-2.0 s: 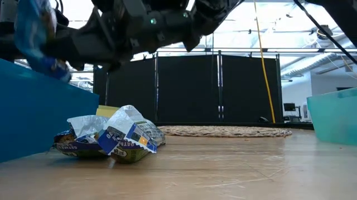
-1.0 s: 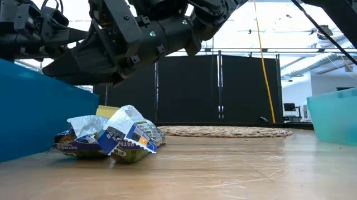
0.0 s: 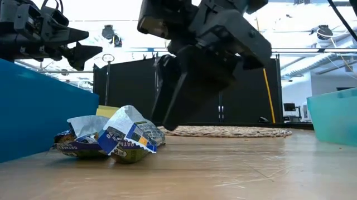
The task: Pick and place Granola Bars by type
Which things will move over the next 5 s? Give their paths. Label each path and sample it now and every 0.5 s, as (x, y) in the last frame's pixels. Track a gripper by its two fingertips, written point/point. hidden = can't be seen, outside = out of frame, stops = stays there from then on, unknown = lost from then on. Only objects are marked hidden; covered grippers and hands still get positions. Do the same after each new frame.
green and blue granola bar packet: (132, 135) (131, 135) (130, 137) (154, 135) (176, 130) (170, 103) (175, 41) (188, 14) (193, 16) (193, 12) (166, 12)
robot's left gripper: (103, 49)/(89, 36) (103, 49)/(89, 36) (103, 49)/(89, 36) (103, 49)/(89, 36) (103, 49)/(89, 36) (103, 49)/(89, 36) (103, 50)/(89, 36) (103, 47)/(89, 33) (106, 55)/(99, 40) (111, 43)/(102, 28) (125, 41)/(119, 30)
robot's right gripper: (161, 123)/(151, 118) (155, 116)/(144, 115) (145, 125)/(134, 122) (179, 146)/(173, 139) (191, 142)/(189, 137) (180, 132)/(180, 132) (163, 54)/(163, 55) (180, 11)/(180, 11) (187, 36)/(187, 36) (185, 23)/(185, 23) outside

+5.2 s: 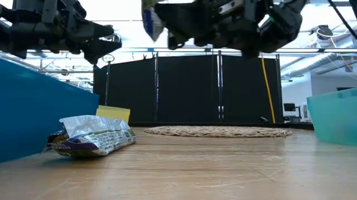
green and blue granola bar packet: (153, 12) (113, 17) (73, 29) (35, 46) hidden hidden hidden hidden hidden hidden hidden
purple and white granola bar packet: (91, 136) (91, 136) (91, 136) (91, 136) (91, 136) (91, 136) (95, 136) (110, 135) (111, 105) (108, 68) (105, 31)
robot's left gripper: (122, 44)/(113, 30) (105, 64)/(96, 55) (94, 55)/(84, 45) (94, 54)/(84, 43) (94, 55)/(84, 44) (93, 56)/(84, 45) (93, 56)/(84, 45) (93, 57)/(84, 45) (93, 57)/(84, 45) (93, 57)/(83, 45) (95, 41)/(83, 25)
robot's right gripper: (150, 7)/(150, 7) (109, 14)/(109, 14) (68, 31)/(68, 31) (51, 61)/(51, 63) (78, 79)/(75, 79) (139, 117)/(126, 112) (128, 126)/(114, 121) (124, 128)/(114, 123) (136, 136)/(125, 132) (132, 135)/(132, 135) (102, 75)/(102, 75)

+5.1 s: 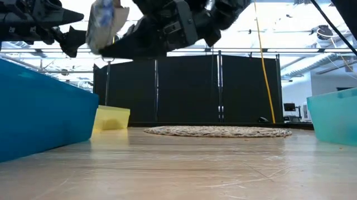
purple and white granola bar packet: (105, 23) (137, 8) (147, 4) (151, 5) (151, 7) (150, 7) (149, 6) (150, 4) (150, 1) stops
robot's left gripper: (97, 35)/(84, 19) (111, 30)/(97, 18) (131, 31)/(128, 31) (148, 5)/(154, 17) outside/(146, 10) outside outside outside/(146, 1) outside outside/(149, 3) outside
robot's right gripper: (101, 55)/(100, 55) (143, 19)/(143, 19) (152, 21)/(152, 21) (155, 27)/(155, 27) (155, 27)/(155, 27) (155, 27)/(155, 27) (156, 26)/(156, 26) (157, 17)/(157, 17) (156, 15)/(156, 15) (150, 6)/(150, 6) (149, 10)/(149, 10)

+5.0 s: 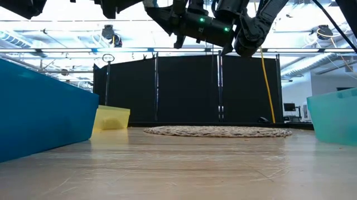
purple and white granola bar packet: (150, 1) (149, 1) (148, 1) (148, 1) (148, 1) (147, 2) (141, 3) (111, 4) (100, 13) (99, 16) (95, 20)
robot's left gripper: outside outside outside outside outside outside outside outside outside (96, 1)/(96, 1) (96, 2)/(96, 2)
robot's right gripper: (149, 10)/(149, 10) (149, 14)/(149, 14) (149, 13)/(149, 13) (149, 13)/(149, 13) (148, 14)/(148, 16) (146, 14)/(148, 19) (143, 33)/(149, 43) (187, 42)/(192, 48) (251, 42)/(255, 47) (263, 51)/(266, 54) (267, 63)/(267, 66)

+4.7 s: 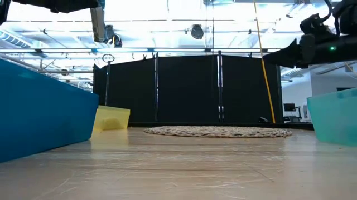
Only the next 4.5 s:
purple and white granola bar packet: (98, 17) (92, 23) (89, 27) hidden hidden hidden hidden hidden hidden hidden
robot's left gripper: (96, 2)/(96, 2) (97, 7)/(97, 7) outside (24, 60)/(22, 59) (73, 46)/(67, 42) (78, 29)/(77, 24) (79, 14)/(71, 5) (86, 36)/(79, 30) (91, 57)/(83, 53) (91, 58)/(82, 54)
robot's right gripper: (266, 56)/(267, 58) (267, 65)/(267, 68) stops

